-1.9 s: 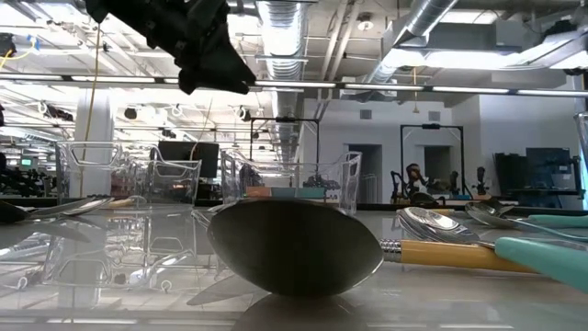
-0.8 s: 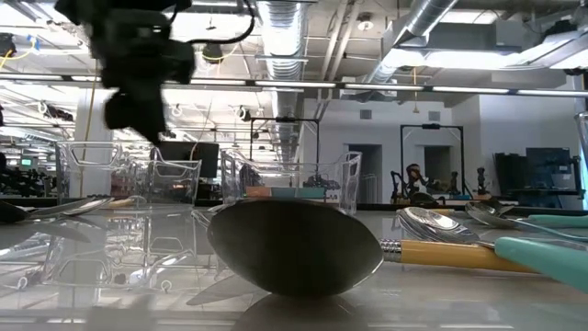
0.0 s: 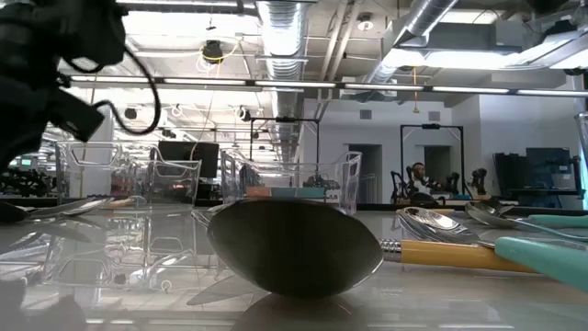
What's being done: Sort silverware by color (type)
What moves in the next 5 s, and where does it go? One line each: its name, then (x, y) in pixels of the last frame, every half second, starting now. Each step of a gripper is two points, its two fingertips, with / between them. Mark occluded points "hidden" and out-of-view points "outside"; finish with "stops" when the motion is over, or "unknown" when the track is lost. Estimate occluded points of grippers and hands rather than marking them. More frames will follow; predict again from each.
teal-handled utensil: hidden hidden (13, 187) (124, 114) (255, 46) (425, 12) (436, 19) (424, 28) hidden hidden hidden
blue-handled spoon: (13, 212) (11, 213) (53, 194) (30, 209) (11, 222) stops
robot's left gripper: outside outside outside (57, 135)/(56, 135) outside outside outside (431, 3)/outside (358, 44)/(367, 32) (353, 53)/(361, 46) (353, 54)/(361, 46)

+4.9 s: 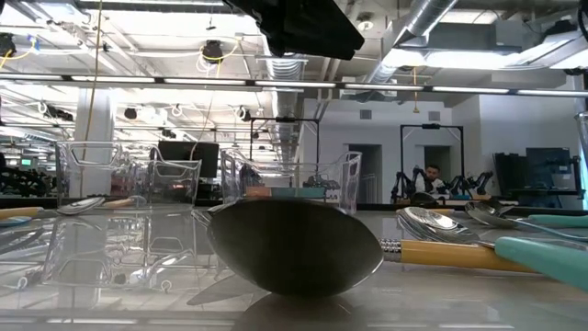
metal spoon: hidden hidden hidden hidden hidden hidden hidden hidden (267, 171) (268, 142) (295, 106)
teal-handled spoon: hidden hidden hidden hidden hidden hidden hidden hidden (314, 193) (341, 215) (347, 221)
robot's left gripper: (353, 54)/(361, 46) (304, 112)/(308, 111) (253, 163)/(266, 160) (239, 212)/(259, 213) (241, 190)/(261, 192) (227, 201)/(248, 204) (232, 225)/(253, 228) (271, 212)/(273, 212) (292, 156)/(292, 156) (278, 105)/(279, 105) (312, 94)/(312, 94)

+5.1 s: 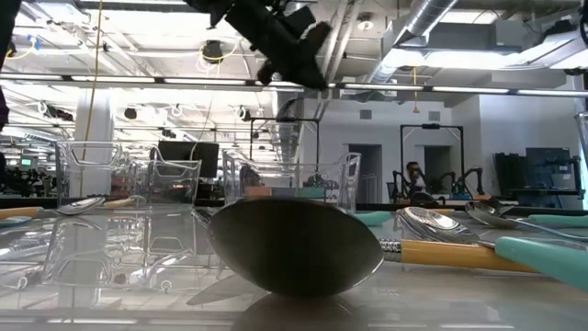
metal spoon: (301, 99) (283, 151) (283, 192) stops
yellow-handled spoon: (450, 212) (450, 212) (450, 212) (450, 212) (450, 212) (450, 212) (425, 203) (393, 154) (367, 104) (317, 76) (313, 67)
robot's left gripper: (322, 90)/(322, 90) (301, 151)/(301, 151) (298, 152)/(299, 156) (259, 122)/(261, 121) (258, 53)/(258, 50) (254, 57)/(255, 56) (253, 58)/(255, 56) (251, 63)/(252, 62) (263, 60)/(263, 51) (307, 46)/(309, 36) (308, 33)/(311, 21)
robot's right gripper: outside outside (546, 51)/(535, 69) (431, 133)/(434, 135) (435, 198)/(440, 197) (447, 219)/(451, 216) (424, 205)/(425, 205) (388, 149)/(389, 152) (360, 92)/(360, 95) (311, 64)/(311, 68) (310, 53)/(310, 56)

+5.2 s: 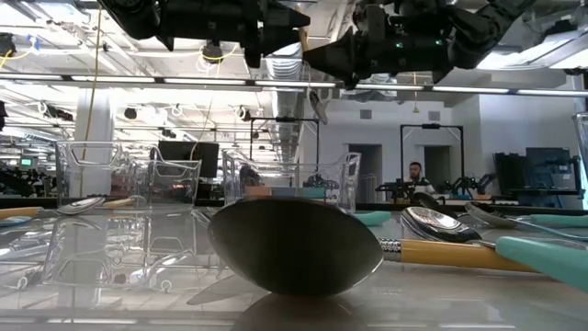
yellow-handled spoon: (309, 66) (270, 70) (231, 74) (171, 129) (156, 157) (136, 201) stops
metal spoon: (450, 208) (450, 208) (450, 208) (450, 208) (450, 208) (450, 208) (450, 208) (450, 208) (453, 209) (447, 200) (396, 154)
robot's left gripper: (308, 33)/(311, 21) (308, 36)/(309, 33) (248, 58)/(249, 57) (190, 115)/(191, 118) (174, 120)/(179, 135) (179, 68)/(190, 77) (235, 61)/(235, 53) (245, 62)/(246, 58) stops
robot's right gripper: (304, 55)/(304, 58) (299, 61)/(299, 64) (315, 70)/(316, 82) (316, 69)/(314, 81) (323, 83)/(320, 96) (391, 100)/(387, 116) (459, 156)/(473, 167) (473, 185)/(475, 185) (485, 224)/(479, 217) (477, 220)/(476, 219) (403, 140)/(403, 140)

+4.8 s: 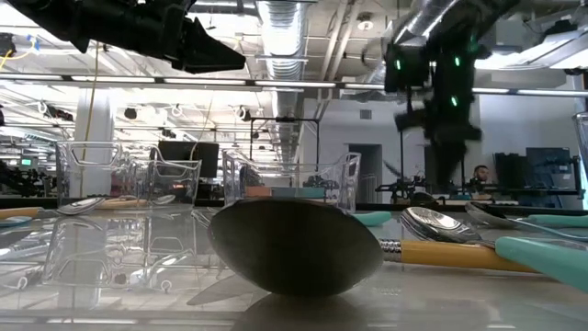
metal spoon: (432, 183) (324, 96) (292, 145) (292, 173) (296, 192) stops
yellow-handled spoon: (46, 210) (46, 210) (46, 210) (46, 210) (46, 210) (46, 210) (46, 210) (48, 210) (81, 189) (156, 132) (142, 142)
robot's left gripper: (245, 65)/(245, 61) (242, 63)/(244, 58) (237, 81)/(238, 76) (235, 86)/(236, 82) (206, 99)/(214, 85) (87, 161)/(107, 158) (9, 198)/(32, 209) (14, 223)/(31, 233) (80, 206)/(81, 207) (171, 120)/(173, 120) (145, 141)/(147, 141)
robot's right gripper: (442, 186)/(442, 186) (326, 89)/(326, 89) (296, 154)/(296, 154) (302, 151)/(303, 149) (349, 105)/(349, 108) (351, 86)/(349, 88) (350, 88)/(348, 89) (349, 95)/(347, 96) (350, 97)/(348, 97) (352, 99)/(350, 100) (355, 100)/(352, 102)

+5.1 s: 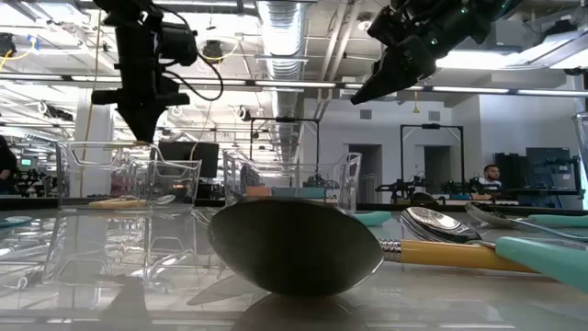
teal-handled spoon: (347, 221) (347, 221) (347, 221) (347, 221) (347, 221) (347, 221) (417, 182) (504, 135) (574, 97) hidden hidden
yellow-handled spoon: (141, 143) (131, 184) (127, 200) stops
robot's left gripper: (143, 144)/(146, 144) (134, 155)/(142, 157) (158, 136)/(167, 134) (244, 80)/(241, 70) (218, 106)/(214, 95) (219, 100)/(213, 87) (220, 97)/(214, 84) (218, 99)/(212, 86) (218, 99)/(211, 88) (217, 97)/(210, 81) (180, 138)/(171, 118)
robot's right gripper: (355, 100)/(352, 102) (355, 100)/(352, 102) (357, 90)/(353, 95) (377, 64)/(362, 74) (322, 177)/(310, 178) (312, 239)/(304, 233) (327, 138)/(325, 139) (468, 24)/(468, 31) outside outside outside

